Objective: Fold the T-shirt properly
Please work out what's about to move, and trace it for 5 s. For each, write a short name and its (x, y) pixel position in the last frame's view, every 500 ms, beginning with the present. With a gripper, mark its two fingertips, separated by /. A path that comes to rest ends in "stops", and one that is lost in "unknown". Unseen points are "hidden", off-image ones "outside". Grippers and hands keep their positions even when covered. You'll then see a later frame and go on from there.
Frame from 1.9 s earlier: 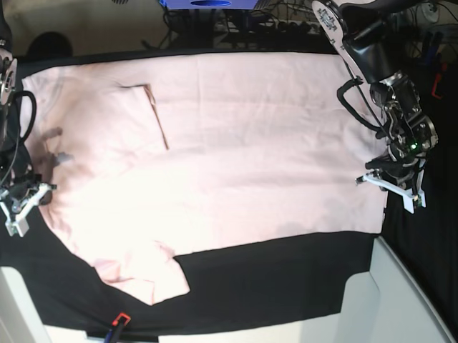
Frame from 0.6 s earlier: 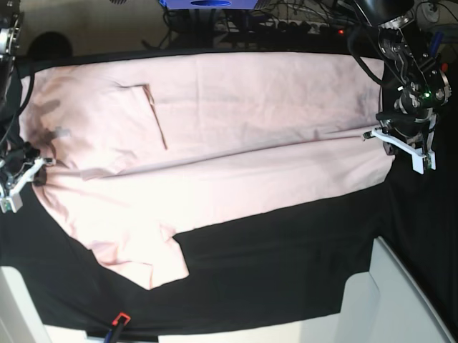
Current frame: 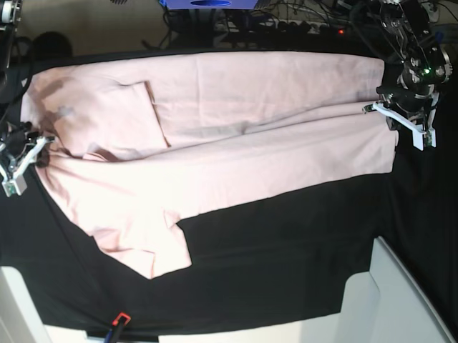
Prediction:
robot's left gripper: (390, 123)/(389, 123) (380, 115)/(370, 116) (416, 123)/(399, 128) (427, 123)/(410, 128) (430, 121)/(414, 126) (431, 117)/(414, 122) (429, 146)/(406, 156) (399, 182)/(376, 193) (401, 162)/(379, 171) (387, 168)/(373, 174) (377, 173)/(375, 174)
robot's right gripper: (46, 161)/(45, 162) (44, 159)/(32, 160) (43, 209)/(19, 211) (81, 217)/(59, 216) (76, 200)/(55, 200) (84, 198)/(69, 198) (77, 196)/(76, 196) (77, 196)/(76, 196) (76, 194)/(76, 194) (77, 194)/(76, 194) (78, 199)/(77, 199)

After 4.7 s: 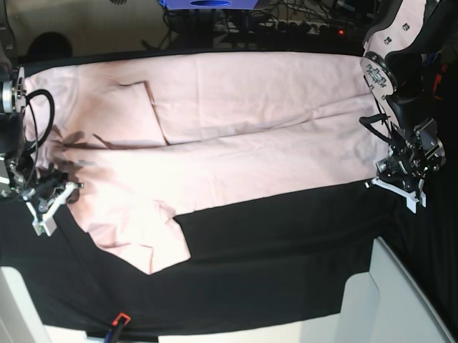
pink T-shirt: (195, 138) (195, 138) (197, 141) (198, 144) (198, 151) (195, 148) (194, 146) (194, 146) (194, 146) (194, 146) (197, 152)
robot's left gripper: (380, 171)/(375, 173) (376, 172)/(375, 172) (390, 187)/(388, 188) (391, 210)/(390, 210) (390, 218)/(389, 219) (403, 222)/(403, 222) (393, 213)/(391, 214) (393, 205)/(372, 214) (378, 205)/(359, 215) (357, 207)/(355, 208) (370, 223)/(369, 224)
robot's right gripper: (77, 194)/(76, 194) (77, 200)/(76, 200) (77, 221)/(76, 221) (70, 220)/(69, 220) (61, 231)/(60, 231) (62, 231)/(61, 231) (63, 237)/(62, 237) (64, 226)/(63, 226) stops

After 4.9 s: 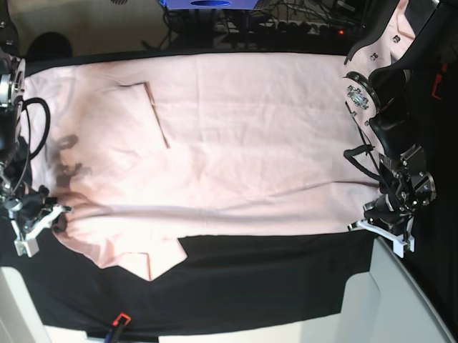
pink T-shirt: (197, 152) (198, 154) (198, 154) (198, 151) (196, 138) (193, 131) (191, 128) stops
robot's left gripper: (367, 223)/(366, 224) (374, 227)/(373, 227) (386, 225)/(385, 226) (398, 214)/(397, 215) (396, 175)/(394, 175) (386, 161)/(385, 161) (390, 146)/(389, 146) (376, 127)/(375, 127) (378, 125)/(360, 124) (434, 133)/(416, 136) (427, 126)/(409, 129)
robot's right gripper: (64, 225)/(63, 225) (62, 246)/(61, 246) (63, 243)/(62, 243) (64, 235)/(63, 235) (67, 216)/(67, 217) (64, 191)/(63, 191) (60, 183)/(59, 183) (61, 179)/(60, 179) (46, 184)/(28, 181) (70, 217)/(49, 220) (125, 219)/(104, 230)

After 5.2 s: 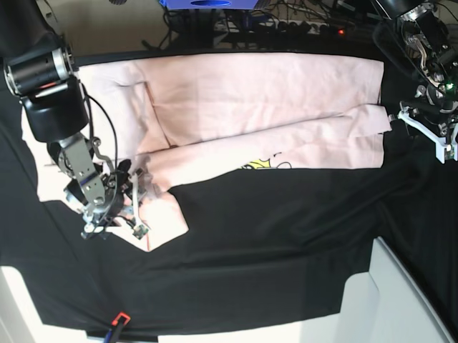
robot's left gripper: (426, 127)/(408, 130) (425, 129)/(407, 132) (416, 127)/(399, 130) stops
robot's right gripper: (133, 202)/(116, 219) (121, 209)/(106, 227) (140, 215)/(126, 235) (142, 213)/(124, 229) (141, 209)/(135, 213) (135, 223)/(134, 224) (154, 207)/(127, 221) (154, 208)/(148, 210) (157, 218)/(142, 224) (181, 212)/(156, 229) (184, 207)/(158, 222)

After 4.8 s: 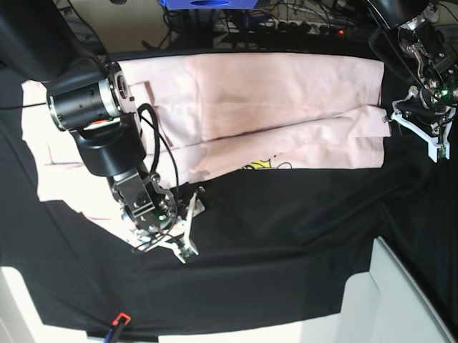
robot's right gripper: (187, 206)/(161, 222) (177, 210)/(165, 217) (169, 214)/(168, 214) (159, 245)/(159, 245) (174, 210)/(151, 224) (170, 206)/(147, 219) (171, 203)/(151, 214) (166, 205)/(165, 205) (160, 235)/(160, 236) (113, 194)/(112, 194) (129, 124)/(128, 124)

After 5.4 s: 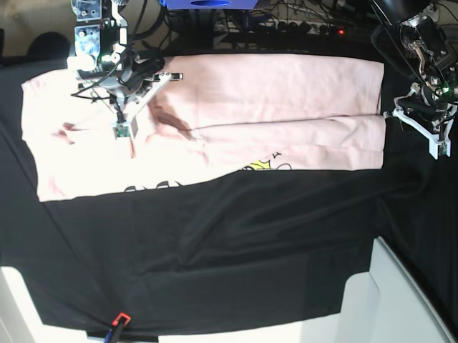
pink T-shirt: (196, 121) (196, 121) (196, 121) (196, 121) (196, 121) (196, 121) (198, 121) (199, 120) (201, 119) (177, 123) (157, 124)
robot's left gripper: (419, 121)/(401, 124) (419, 121)/(402, 124) (418, 138)/(400, 142) (417, 129)/(400, 133) (414, 138)/(390, 145) (401, 119)/(373, 123) (383, 120)/(358, 129) (351, 126)/(337, 128) (356, 122)/(355, 122) (302, 121)/(300, 120) (232, 128)/(230, 128)
robot's right gripper: (146, 96)/(145, 96) (161, 91)/(161, 91) (154, 92)/(152, 92) (156, 108)/(156, 108) (155, 114)/(155, 114) (156, 110)/(155, 110) (155, 106)/(155, 106) (155, 106)/(155, 106) (155, 103)/(155, 103) stops

